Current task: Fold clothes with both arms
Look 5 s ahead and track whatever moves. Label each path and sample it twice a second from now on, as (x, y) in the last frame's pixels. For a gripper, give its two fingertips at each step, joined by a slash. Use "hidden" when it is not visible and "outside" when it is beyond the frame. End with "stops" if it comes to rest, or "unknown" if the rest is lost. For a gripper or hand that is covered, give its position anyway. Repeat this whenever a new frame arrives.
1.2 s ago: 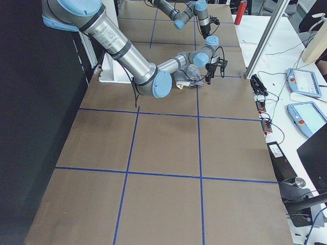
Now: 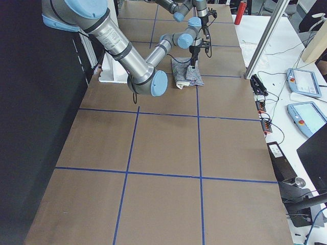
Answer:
robot's left gripper: (206, 36)/(208, 40) (207, 32)/(208, 37) (207, 31)/(209, 36) (207, 31)/(209, 36) (207, 31)/(209, 36) (209, 27)/(211, 32) (211, 23)/(212, 27) (211, 5)/(210, 11) outside outside outside
robot's right gripper: (196, 61)/(194, 69) (183, 64)/(183, 70) (184, 68)/(185, 74) (196, 69)/(197, 75) (207, 69)/(209, 75) (217, 71)/(220, 78) (222, 87)/(226, 96) (218, 122)/(224, 136) (199, 157)/(206, 176) (188, 165)/(195, 184) (182, 169)/(188, 188)

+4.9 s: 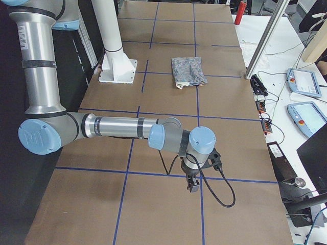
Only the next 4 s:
robot's right gripper: (183, 168)/(189, 187) (180, 169)/(184, 189) (181, 168)/(184, 188) (185, 161)/(186, 181) (185, 161)/(185, 180) (184, 162)/(184, 181) (186, 159)/(186, 178) (186, 156)/(187, 175) (186, 156)/(186, 174)

